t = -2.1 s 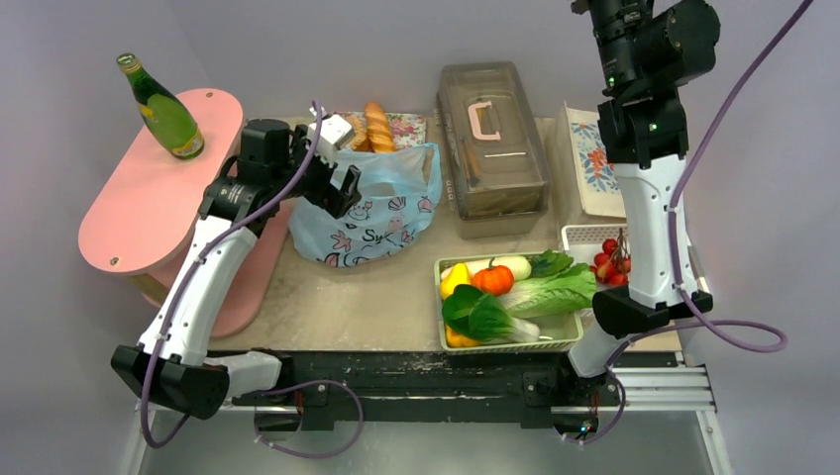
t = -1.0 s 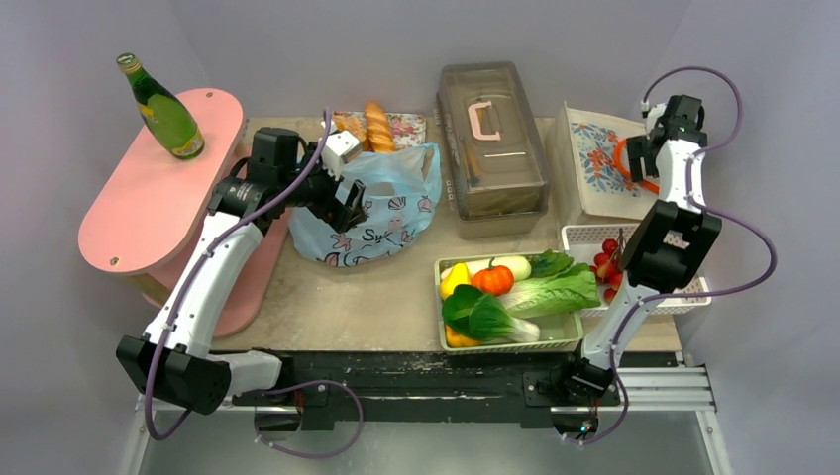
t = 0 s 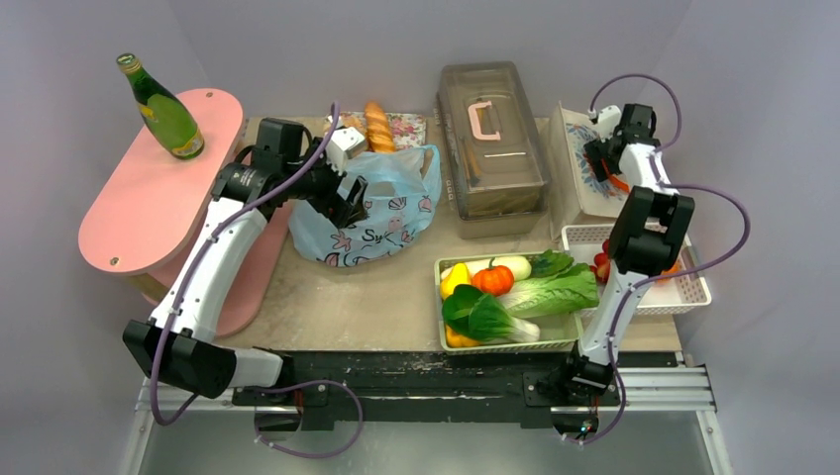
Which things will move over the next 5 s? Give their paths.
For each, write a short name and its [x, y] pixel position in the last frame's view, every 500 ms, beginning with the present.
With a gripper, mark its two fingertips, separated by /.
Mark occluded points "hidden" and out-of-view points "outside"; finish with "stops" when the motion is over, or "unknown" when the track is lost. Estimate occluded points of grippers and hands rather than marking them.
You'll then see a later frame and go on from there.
beige tote bag with orange handles: [600, 168] [597, 168] [596, 155] [596, 142] [597, 135] [591, 119] [582, 99] [492, 113] [381, 207] [351, 233] [339, 231]
light blue plastic bag: [365, 207] [365, 207] [365, 207] [365, 207] [365, 207] [365, 207] [365, 207] [365, 207] [334, 220] [324, 223] [325, 231]
robot's left gripper: [340, 186]/[366, 214] [341, 183]/[367, 212] [342, 182]/[368, 211] [340, 180]/[366, 209] [339, 179]/[367, 207] [336, 179]/[365, 205] [334, 168]/[365, 192] [313, 143]/[349, 168] [281, 136]/[325, 156] [287, 194]/[326, 220] [302, 188]/[307, 190]
robot's right gripper: [603, 176]/[632, 163] [623, 174]/[626, 172] [638, 113]/[641, 112] [599, 64]/[601, 64] [599, 27]/[600, 28] outside outside outside [318, 128]/[320, 126] [302, 160]/[303, 157] [301, 169]/[312, 148]

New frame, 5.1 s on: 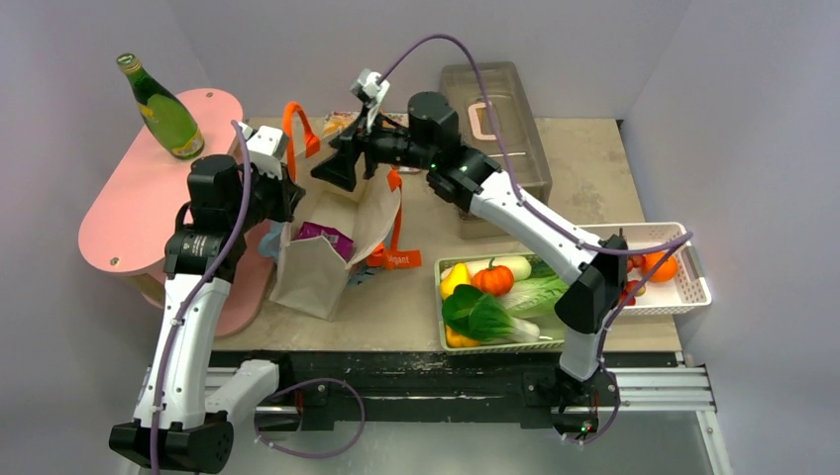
beige tote bag with orange handles: [336, 231] [336, 226] [358, 223] [377, 225] [385, 239] [380, 251] [380, 246] [372, 248] [377, 248] stops
purple snack packet: [323, 249] [323, 249] [345, 251] [372, 252] [381, 257] [381, 270] [382, 276] [374, 274] [372, 265] [372, 258] [360, 206]
light blue plastic bag: [325, 234] [328, 234] [343, 232] [382, 225] [398, 218] [400, 217] [390, 217] [385, 218] [378, 214] stops
robot's left gripper: [301, 189]/[303, 189] [307, 193]/[310, 193] [312, 210]/[314, 211] [277, 238]/[315, 248] [329, 206]/[344, 255] [367, 233]/[371, 278] [382, 224]/[385, 265] [353, 250]/[358, 288] [364, 253]/[365, 278] [365, 251]/[365, 253] [346, 175]/[347, 177]
robot's right gripper: [314, 169]/[330, 143] [380, 184]/[410, 163] [413, 203]/[416, 202] [433, 194]/[435, 192] [422, 193]/[424, 191] [407, 209]/[408, 207] [415, 215]/[417, 213] [406, 212]/[408, 209] [409, 203]/[411, 200] [415, 195]/[417, 193] [415, 194]/[417, 192]

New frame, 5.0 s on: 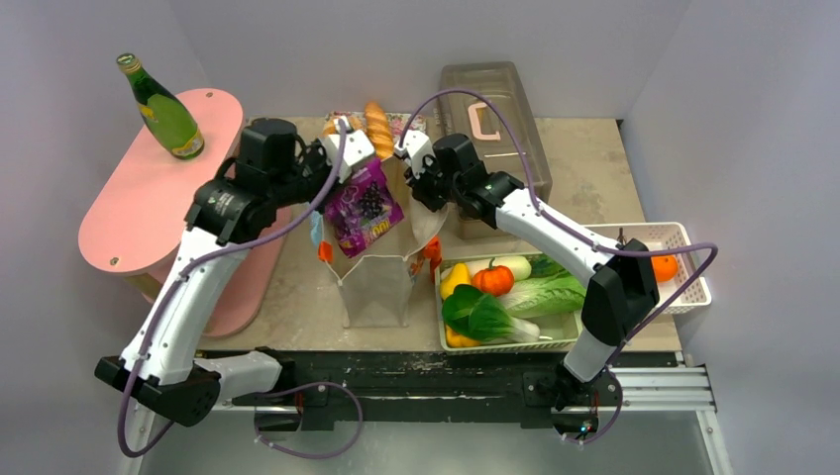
beige tote bag with orange handles: [378, 241] [375, 238] [334, 237] [364, 244] [371, 244] stops
purple snack packet: [362, 207] [309, 181] [356, 235] [373, 245] [379, 242] [384, 240] [380, 233] [336, 187] [268, 182] [233, 190] [229, 193]
robot's left gripper: [349, 179]/[350, 180] [298, 139]/[299, 141] [314, 141]/[318, 145] [308, 216]/[333, 230] [355, 211]/[388, 224] [364, 249]/[400, 259] [369, 242]/[372, 242] [330, 181]/[334, 182] [248, 179]/[251, 181] [225, 185]/[230, 189] [220, 184]/[253, 216]
robot's right gripper: [415, 194]/[417, 192] [408, 203]/[433, 174] [379, 182]/[393, 149] [359, 205]/[384, 179] [399, 189]/[429, 171] [417, 196]/[424, 193] [422, 197]/[423, 196] stops

